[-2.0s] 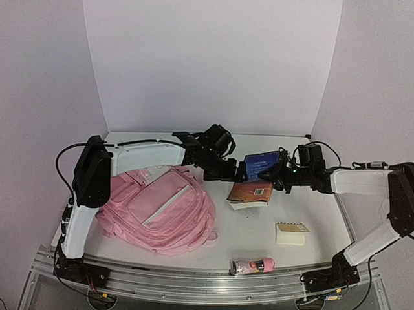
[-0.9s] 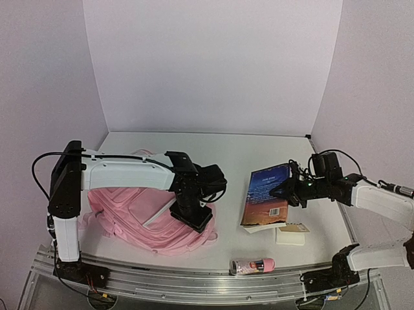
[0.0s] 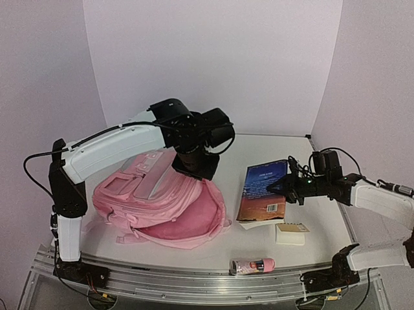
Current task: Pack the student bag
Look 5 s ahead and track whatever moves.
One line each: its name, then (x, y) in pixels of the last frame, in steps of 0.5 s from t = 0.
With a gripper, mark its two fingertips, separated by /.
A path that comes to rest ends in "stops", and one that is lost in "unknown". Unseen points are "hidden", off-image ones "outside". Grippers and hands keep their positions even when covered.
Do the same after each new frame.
blue and orange paperback book: (263, 194) (232, 194) (200, 195) (173, 200) (171, 202) (169, 204) hidden hidden hidden hidden hidden
robot's left gripper: (202, 176)/(202, 176) (195, 150)/(196, 150) (194, 149)/(195, 149) (196, 151)/(196, 151) (194, 151)/(195, 151) (191, 149)/(192, 149) (191, 149)/(192, 149) (192, 150)/(193, 150) (192, 150)/(192, 150) (201, 163)/(209, 163) (174, 166)/(204, 166)
robot's right gripper: (268, 189)/(270, 192) (234, 174)/(236, 178) (200, 159)/(201, 164) (169, 185)/(171, 189) (163, 182)/(170, 190) (172, 188)/(184, 196) (172, 193)/(178, 198) (161, 190)/(166, 194) (162, 190)/(168, 192) (216, 192)/(230, 197) (238, 218)/(259, 218)

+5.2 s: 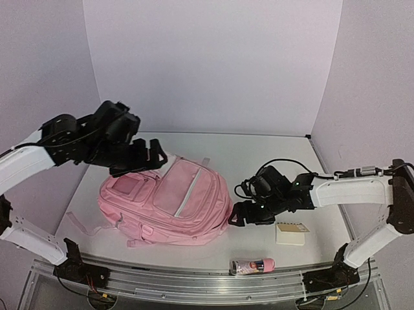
pink backpack: (165, 198) (166, 196) (168, 192) (169, 189) (168, 189) (169, 189) (171, 186) stops
robot's left gripper: (137, 167)/(167, 161) (101, 209)/(128, 198) (125, 211)/(152, 207) (150, 227)/(176, 241) (146, 226)/(165, 240) (145, 222)/(152, 228) (150, 217)/(151, 217) (170, 211)/(170, 211) stops
robot's right gripper: (229, 222)/(249, 221) (223, 221)/(227, 221) (228, 188)/(229, 188) (229, 180)/(230, 181) (230, 180)/(231, 180) (231, 179)/(231, 180) (238, 177)/(250, 180) (228, 209)/(239, 206) (195, 215)/(203, 209) (193, 212)/(198, 208) (195, 209)/(196, 209)

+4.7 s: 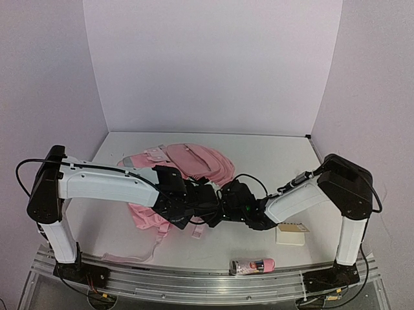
pink backpack: (173, 184) (173, 184) (173, 184) (170, 185) (167, 185) (164, 184) stops
robot's left gripper: (173, 210)/(173, 210) (172, 210)/(173, 210) (170, 210)/(170, 210) (155, 215)/(155, 215) (149, 218)/(149, 218) (136, 207)/(137, 207) (133, 194)/(162, 201) (169, 179)/(191, 196) (179, 188)/(191, 203) (185, 192)/(189, 197) (183, 190)/(184, 191)
robot's right gripper: (194, 210)/(199, 207) (196, 209)/(196, 209) (211, 204)/(211, 203) (238, 190)/(238, 190) (233, 180)/(233, 180) (221, 201)/(221, 201) (203, 217)/(203, 217) (203, 217)/(203, 216) (203, 216)/(203, 216) (203, 215)/(204, 215) (210, 211)/(210, 211)

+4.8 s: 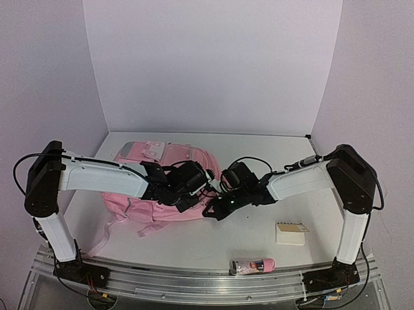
pink backpack: (161, 183) (162, 183) (164, 183) (164, 183) (163, 183) (164, 184) (156, 188) (153, 192) (162, 179) (177, 170) (177, 170)
robot's left gripper: (186, 191)/(187, 192) (183, 191)/(184, 193) (182, 191)/(183, 193) (183, 192)/(184, 194) (183, 191)/(184, 192) (170, 171)/(193, 183) (101, 217)/(126, 200) (97, 204)/(113, 182) (126, 169)/(144, 154) (144, 151)/(163, 142) (132, 185)/(154, 169)
robot's right gripper: (204, 214)/(204, 214) (222, 205)/(222, 205) (230, 184)/(230, 184) (228, 176)/(228, 176) (219, 164)/(219, 164) (220, 174)/(220, 174) (216, 190)/(217, 190) (206, 213)/(206, 213) (205, 213)/(205, 213) (208, 210)/(208, 210) (207, 210)/(207, 210)

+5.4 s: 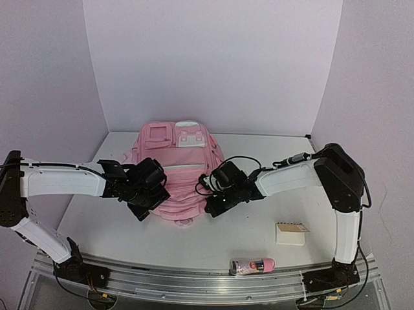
robot's left gripper: (148, 212)/(165, 197) (157, 204)/(160, 200) (157, 200)/(157, 199) (155, 193)/(156, 193) (154, 196)/(155, 195) (158, 195)/(158, 195) (155, 199)/(155, 199) (153, 201)/(153, 201) stops
robot's right gripper: (206, 210)/(207, 210) (206, 211)/(206, 211) (217, 204)/(217, 204) (231, 185)/(231, 185) (231, 174)/(232, 174) (229, 171)/(230, 171) (242, 174)/(255, 164) (227, 163)/(232, 152) (219, 160)/(221, 150) (216, 159)/(217, 150) (213, 164)/(214, 157)

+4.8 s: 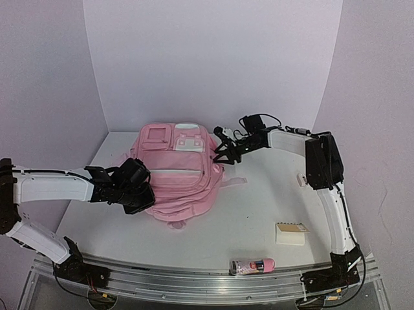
robot's left gripper: (151, 203)/(152, 203) (144, 203)/(144, 203) (135, 202)/(135, 202) (134, 201)/(135, 201) (133, 199)/(133, 199) (133, 199)/(133, 199) (133, 199)/(133, 199) (133, 199)/(133, 199) (133, 199)/(134, 199) (135, 199)/(135, 199) (139, 198)/(140, 198)
robot's right gripper: (215, 161)/(216, 153) (212, 169)/(212, 161) (210, 174)/(210, 168) (207, 169)/(207, 166) (205, 179)/(205, 176) (204, 177)/(204, 176) (203, 177)/(203, 176) (203, 176)/(204, 175) (204, 174)/(205, 174) (210, 173)/(210, 173) (213, 176)/(213, 176)

